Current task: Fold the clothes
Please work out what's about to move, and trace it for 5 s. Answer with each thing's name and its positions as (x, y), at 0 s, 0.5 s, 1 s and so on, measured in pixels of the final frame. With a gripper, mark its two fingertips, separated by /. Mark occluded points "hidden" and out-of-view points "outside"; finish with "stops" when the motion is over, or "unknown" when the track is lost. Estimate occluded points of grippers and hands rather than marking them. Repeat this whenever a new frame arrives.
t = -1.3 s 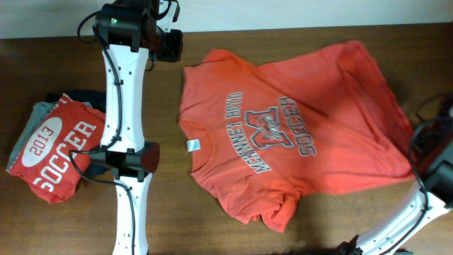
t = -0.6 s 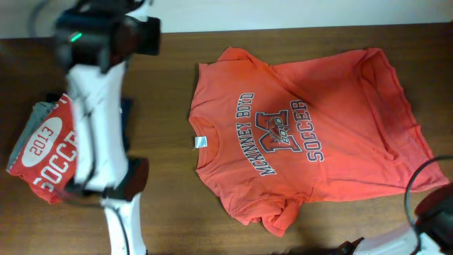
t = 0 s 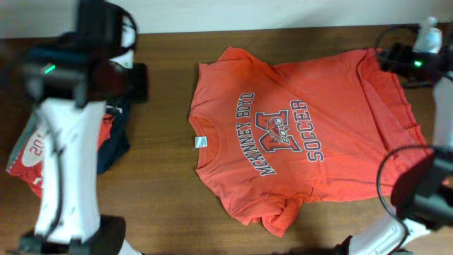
robot's left gripper: (122, 91)/(143, 91) (142, 118)/(160, 119) (144, 117)/(162, 117) (146, 116)/(164, 116) (146, 116)/(164, 116) (145, 114)/(165, 114) (145, 113)/(166, 112) (146, 112)/(166, 111) (146, 111)/(166, 111) (146, 109)/(167, 108) (145, 108)/(168, 108)
robot's right gripper: (376, 56)/(400, 64) (355, 71)/(377, 77) (355, 75)/(370, 79) (359, 79)/(367, 81) (379, 84)/(381, 85) (401, 76)/(405, 78) (379, 81)/(389, 87) (373, 79)/(381, 83) (383, 76)/(386, 77) (394, 79)/(402, 85) (372, 77)/(382, 83)

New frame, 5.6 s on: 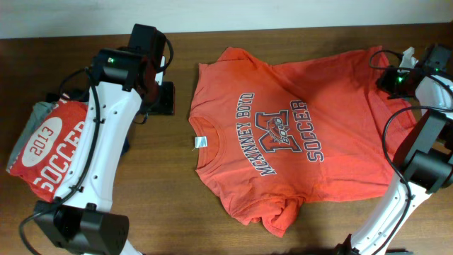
robot's left gripper: (145, 108)/(168, 108) (145, 108)/(168, 108) (146, 107)/(168, 107) (146, 104)/(169, 104) (144, 98)/(169, 98) (144, 95)/(169, 96) (144, 94)/(170, 95) (143, 92)/(171, 93) stops
robot's right gripper: (377, 82)/(379, 82) (397, 74)/(398, 74) (407, 69)/(423, 79) (413, 105)/(425, 118) (411, 131)/(424, 144) (421, 132)/(436, 145) (413, 126)/(428, 136) (409, 128)/(425, 137) (404, 130)/(418, 139) (403, 130)/(416, 138) (407, 125)/(420, 133)

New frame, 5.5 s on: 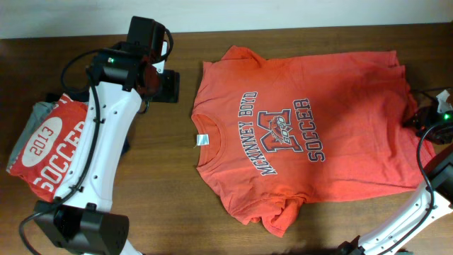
orange McKinney Boyd soccer T-shirt: (305, 131) (305, 131) (308, 132) (311, 133) (311, 133) (311, 133) (311, 133) (300, 125) (284, 119) (268, 114) (265, 113)
robot's left gripper: (143, 90)/(171, 91) (143, 90)/(171, 91) (143, 90)/(171, 91) (143, 89)/(172, 90) (138, 91)/(168, 93) (177, 107)/(185, 108) (210, 117)/(210, 117) (201, 94)/(201, 94) (159, 74)/(163, 74) (129, 46)/(144, 46) (49, 41)/(85, 41)
robot's right gripper: (404, 125)/(417, 134) (409, 130)/(411, 131) (423, 139)/(423, 139) (435, 142)/(437, 144) outside outside (410, 88)/(420, 99) (379, 76)/(390, 84) (361, 76)/(375, 82) (367, 80)/(381, 86) (399, 89)/(422, 94)

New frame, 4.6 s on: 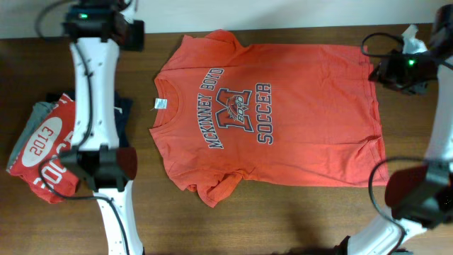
robot's left gripper: (116, 37)/(135, 38) (42, 58)/(80, 56) (129, 145)/(152, 142) (177, 184)/(193, 186) (178, 183)/(195, 186) (171, 163)/(182, 165) (182, 188)/(194, 191) (191, 190)/(205, 195) (197, 197)/(197, 197) (217, 179)/(217, 179) (229, 169)/(229, 169)
robot's right gripper: (370, 77)/(385, 83) (400, 101)/(425, 106) (354, 142)/(379, 155) (343, 145)/(366, 158) stops

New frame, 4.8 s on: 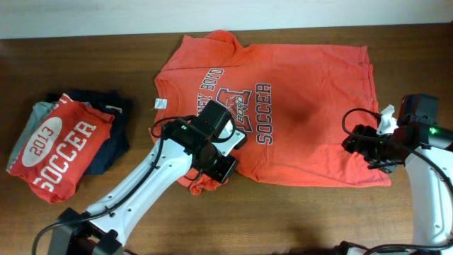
robot's left gripper: (228, 172)/(228, 172) (216, 168)/(234, 179) (198, 185)/(211, 191) (191, 184)/(202, 189) (191, 188)/(200, 192) (194, 198)/(194, 198) (186, 207)/(186, 207) (177, 215)/(181, 216) (186, 190)/(200, 194) (202, 175)/(214, 184) (210, 177)/(222, 188)
robot's right gripper: (343, 143)/(366, 157) (343, 143)/(366, 157) (343, 143)/(366, 156) (343, 143)/(366, 156) (343, 143)/(366, 156) (343, 143)/(366, 156) (343, 143)/(366, 156) (343, 143)/(366, 156) (362, 146)/(388, 168) (377, 159)/(399, 186) (379, 161)/(395, 181)

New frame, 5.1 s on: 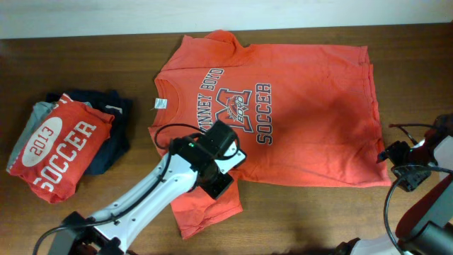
robot's left gripper: (212, 178)/(224, 189) (216, 182)/(227, 194) (215, 184)/(226, 195) (218, 196)/(228, 209) (222, 208)/(229, 216) (223, 213)/(226, 217) (222, 192)/(238, 210) (221, 193)/(230, 203) (218, 201)/(218, 202) (209, 195)/(209, 195) (203, 178)/(203, 178)
robot's right gripper: (378, 162)/(394, 183) (372, 175)/(384, 192) (377, 187)/(377, 187) (382, 182)/(382, 182) (381, 181)/(381, 181) (381, 180)/(381, 180) (381, 180)/(381, 180) (380, 179)/(380, 179) (379, 179)/(379, 179) (384, 177)/(384, 177) (387, 164)/(387, 164)

